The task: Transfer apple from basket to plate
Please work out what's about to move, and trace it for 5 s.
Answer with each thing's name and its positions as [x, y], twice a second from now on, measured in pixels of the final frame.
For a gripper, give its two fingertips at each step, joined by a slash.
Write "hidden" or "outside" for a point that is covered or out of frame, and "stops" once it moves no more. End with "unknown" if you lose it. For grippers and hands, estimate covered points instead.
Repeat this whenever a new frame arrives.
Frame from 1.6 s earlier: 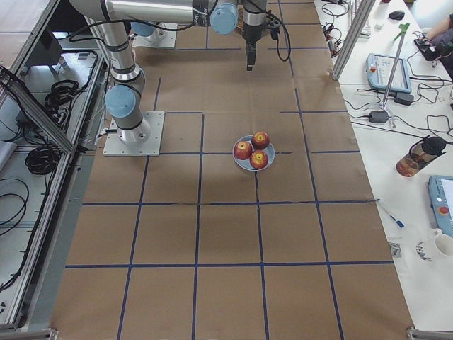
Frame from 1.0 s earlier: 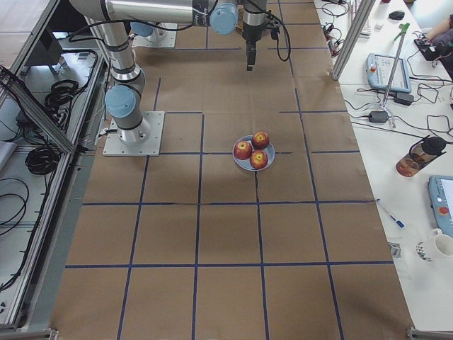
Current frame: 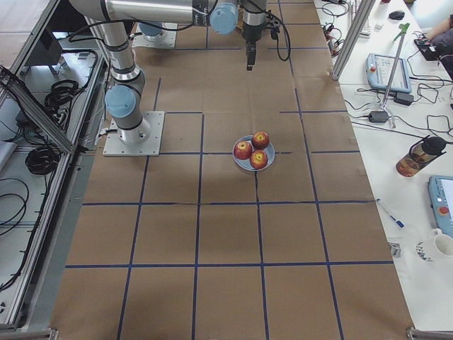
robot's left gripper: outside/[242, 8] [258, 8]/[251, 15] [261, 15]/[253, 21] [258, 20]/[250, 26] [258, 22]/[250, 28] [259, 20]/[254, 25] [258, 20]/[255, 25] [257, 38]/[255, 44] [260, 59]/[259, 66] [258, 68]/[257, 74] [257, 69]/[255, 76]

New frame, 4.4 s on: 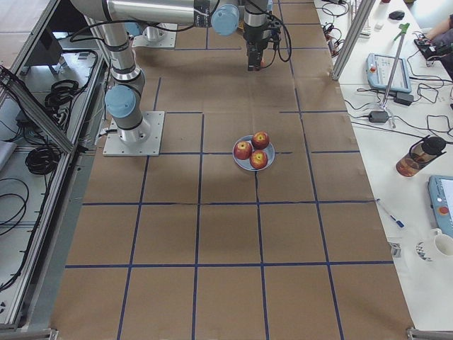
red-yellow apple: [258, 64] [255, 71] [255, 72] [255, 72] [255, 72] [255, 72] [255, 72] [255, 72] [255, 72] [258, 72] [261, 72]
robot's left gripper: [259, 66]/[258, 73] [257, 69]/[256, 76] [257, 66]/[255, 77] [261, 48]/[259, 58] [255, 2]/[253, 12] outside outside outside stops
robot's right gripper: [250, 56]/[250, 70] [250, 56]/[250, 70] [250, 56]/[250, 70] [250, 56]/[251, 70] [251, 53]/[252, 67] [257, 46]/[258, 59] [259, 53]/[260, 65] [257, 60]/[258, 72] [256, 66]/[257, 77] [254, 70]/[255, 78] [259, 67]/[260, 74]

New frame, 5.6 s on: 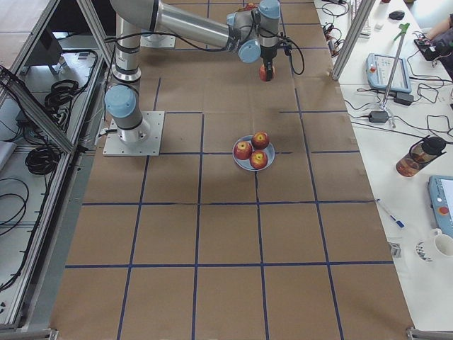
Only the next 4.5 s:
red-yellow apple: [266, 72] [262, 98] [258, 123] [256, 136] [256, 139] stops
robot's right gripper: [267, 74]/[268, 82] [260, 111]/[263, 119] [255, 135]/[259, 144] [253, 140]/[257, 149] [253, 136]/[258, 151] [260, 121]/[268, 137] [257, 81]/[262, 96] [246, 56]/[248, 71] [244, 52]/[245, 66] [244, 54]/[245, 68]

